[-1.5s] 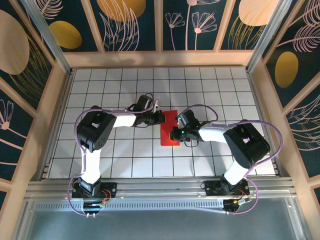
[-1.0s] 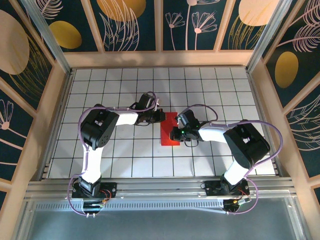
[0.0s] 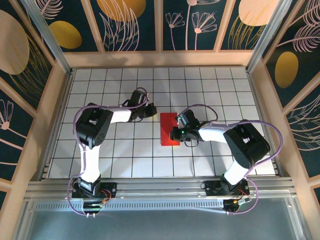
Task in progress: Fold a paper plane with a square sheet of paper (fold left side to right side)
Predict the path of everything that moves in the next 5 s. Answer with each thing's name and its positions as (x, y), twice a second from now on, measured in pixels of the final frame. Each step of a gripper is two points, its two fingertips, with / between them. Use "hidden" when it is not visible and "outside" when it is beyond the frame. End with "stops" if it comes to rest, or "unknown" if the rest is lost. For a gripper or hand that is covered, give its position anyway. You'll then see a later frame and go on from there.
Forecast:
robot's left gripper: (156, 111)/(156, 111) (165, 123)/(165, 123) (164, 125)/(164, 125) (164, 125)/(164, 125) (164, 125)/(164, 125) (164, 125)/(164, 125) (164, 125)/(164, 125) (164, 125)/(164, 125) (163, 126)/(163, 126) (158, 123)/(164, 124) (172, 140)/(180, 148)
robot's right gripper: (172, 138)/(172, 138) (172, 138)/(172, 138) (173, 137)/(175, 138) (182, 136)/(186, 138) (179, 142)/(183, 144) (177, 141)/(181, 143) (176, 136)/(180, 138) (174, 128)/(178, 130) stops

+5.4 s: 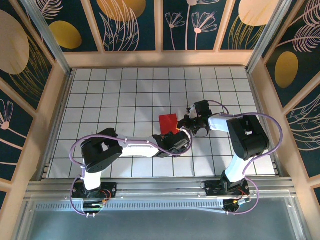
robot's left gripper: (173, 137)/(181, 147) (177, 140)/(177, 140) (174, 135)/(174, 135) (172, 135)/(172, 135) (172, 136)/(172, 136) (170, 135)/(170, 135) (166, 134)/(166, 134) stops
robot's right gripper: (177, 128)/(177, 128) (178, 129)/(178, 129) (188, 115)/(192, 117) (180, 139)/(180, 139) (176, 141)/(176, 141) stops

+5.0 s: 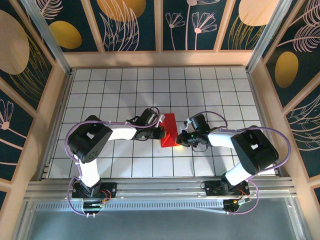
robot's left gripper: (164, 134)/(164, 134) (164, 134)/(164, 134) (165, 133)/(165, 133) (165, 133)/(165, 133) (165, 133)/(165, 133) (160, 127)/(162, 127) (165, 135)/(165, 135) (167, 141)/(168, 141) (166, 141)/(166, 141) stops
robot's right gripper: (176, 142)/(176, 143) (174, 137)/(174, 137) (169, 132)/(169, 132) (170, 134)/(170, 134) stops

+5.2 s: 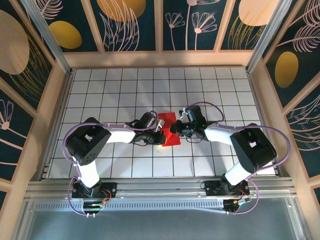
robot's left gripper: (165, 142)/(165, 142) (165, 142)/(165, 142) (165, 142)/(165, 142) (165, 141)/(165, 141) (165, 141)/(165, 141) (165, 141)/(165, 141) (164, 141)/(164, 141) (169, 136)/(169, 136) (170, 138)/(170, 138) (168, 141)/(168, 141) (168, 142)/(168, 142)
robot's right gripper: (170, 130)/(170, 130) (168, 136)/(168, 136) (170, 134)/(170, 134) (174, 131)/(174, 131) (178, 126)/(178, 126) (175, 123)/(175, 123) (173, 132)/(173, 132) stops

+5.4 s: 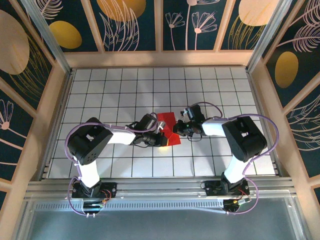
robot's left gripper: (167, 144)/(167, 144) (167, 145)/(167, 145) (165, 147)/(165, 147) (170, 136)/(170, 136) (166, 141)/(166, 141) stops
robot's right gripper: (173, 132)/(173, 132) (173, 132)/(173, 132) (173, 132)/(173, 132) (173, 132)/(173, 132) (173, 132)/(173, 132) (171, 130)/(171, 130) (166, 133)/(167, 133) (167, 136)/(167, 136) (169, 135)/(169, 135) (173, 130)/(173, 130) (173, 130)/(173, 130)

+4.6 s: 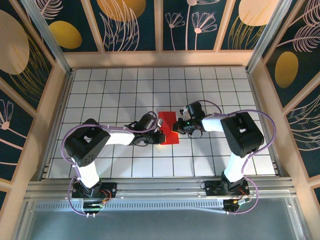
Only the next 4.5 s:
robot's left gripper: (164, 140)/(164, 140) (166, 139)/(166, 139) (172, 134)/(172, 134) (170, 137)/(170, 137) (163, 138)/(164, 138) (159, 127)/(164, 126) stops
robot's right gripper: (173, 130)/(173, 130) (174, 130)/(174, 130) (174, 130)/(174, 130) (174, 130)/(174, 130) (173, 127)/(174, 128) (178, 117)/(185, 119) (181, 120)/(188, 123) stops

